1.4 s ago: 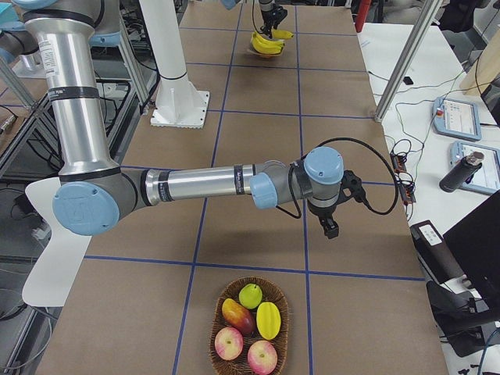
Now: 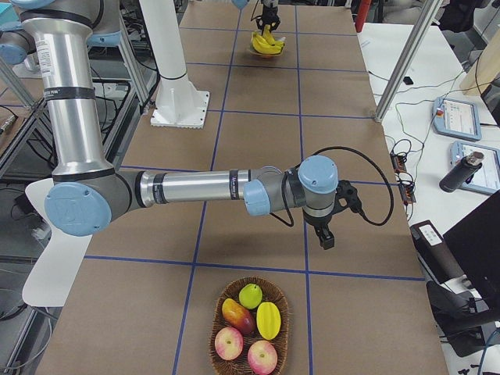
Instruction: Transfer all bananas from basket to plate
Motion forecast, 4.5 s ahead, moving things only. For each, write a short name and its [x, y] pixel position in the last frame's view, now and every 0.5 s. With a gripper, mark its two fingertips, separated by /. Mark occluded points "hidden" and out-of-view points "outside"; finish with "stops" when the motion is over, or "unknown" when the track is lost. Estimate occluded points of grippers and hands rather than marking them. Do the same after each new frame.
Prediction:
robot's left gripper: [268, 38]/[262, 38] [268, 41]/[261, 40] [271, 39]/[257, 37] [281, 22]/[270, 26] [283, 0]/[279, 7] outside outside outside stops
robot's right gripper: [311, 218]/[324, 243] [312, 219]/[324, 245] [311, 221]/[323, 248] [307, 225]/[318, 252] [303, 235]/[311, 264] [291, 257]/[297, 287] [281, 266]/[286, 297] [285, 261]/[287, 291] stops

